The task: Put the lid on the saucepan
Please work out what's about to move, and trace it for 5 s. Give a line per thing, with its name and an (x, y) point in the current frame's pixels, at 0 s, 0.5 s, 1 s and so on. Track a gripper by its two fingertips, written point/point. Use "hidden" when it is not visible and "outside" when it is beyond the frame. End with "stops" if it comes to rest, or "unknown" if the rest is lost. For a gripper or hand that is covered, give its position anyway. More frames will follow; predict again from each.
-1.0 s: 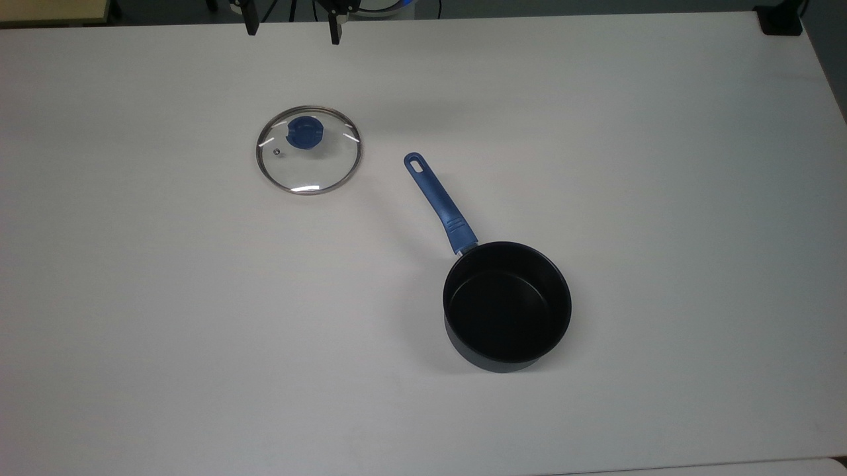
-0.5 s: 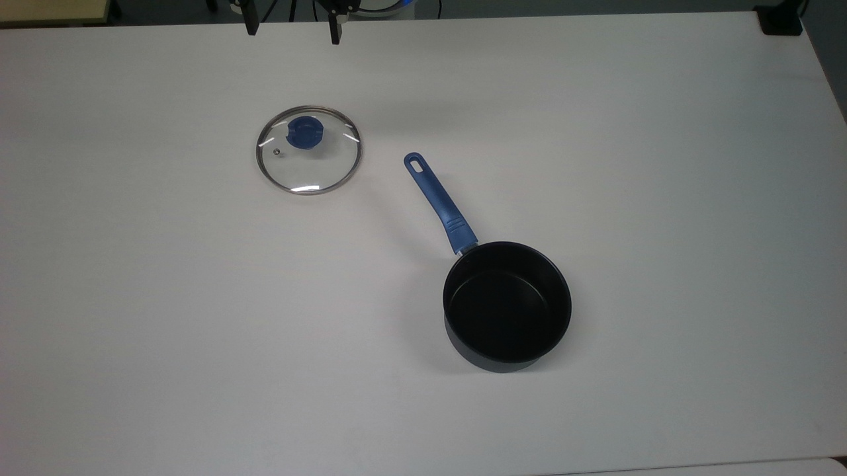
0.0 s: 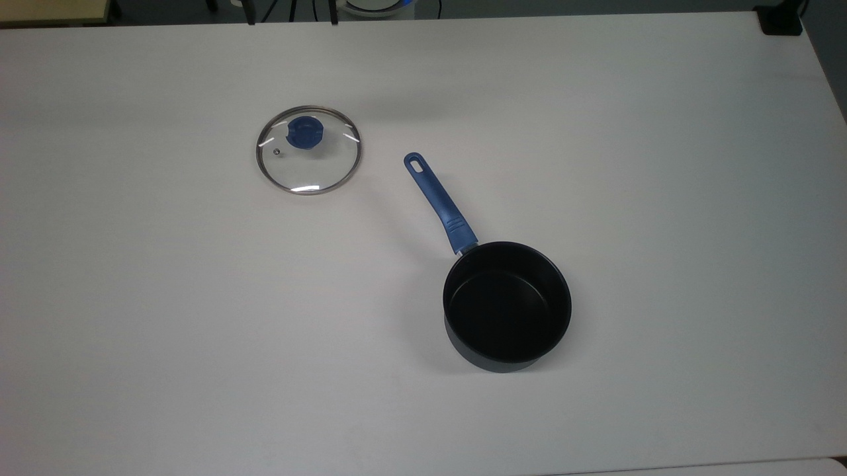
glass lid with blue knob: (308, 149) (308, 149) (308, 149) (307, 150) (304, 153) (318, 150) (405, 226) (480, 286) (506, 300) (512, 297) (515, 290)
gripper: (255, 20)/(330, 20) (240, 42)/(307, 33) (256, 120)/(314, 119) (275, 138)/(328, 142) (284, 144)/(316, 149) (288, 120)/(325, 133) (391, 205)/(424, 225) (474, 267)/(506, 289) (493, 286)/(524, 307) (507, 279)/(535, 299) (493, 266)/(543, 302)

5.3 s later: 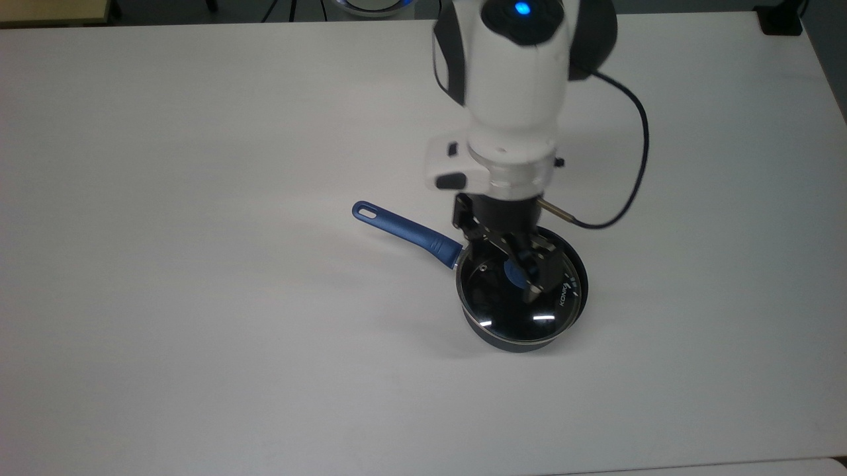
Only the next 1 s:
gripper: (478, 259)/(528, 297) (386, 137)/(440, 174) outside/(334, 12)

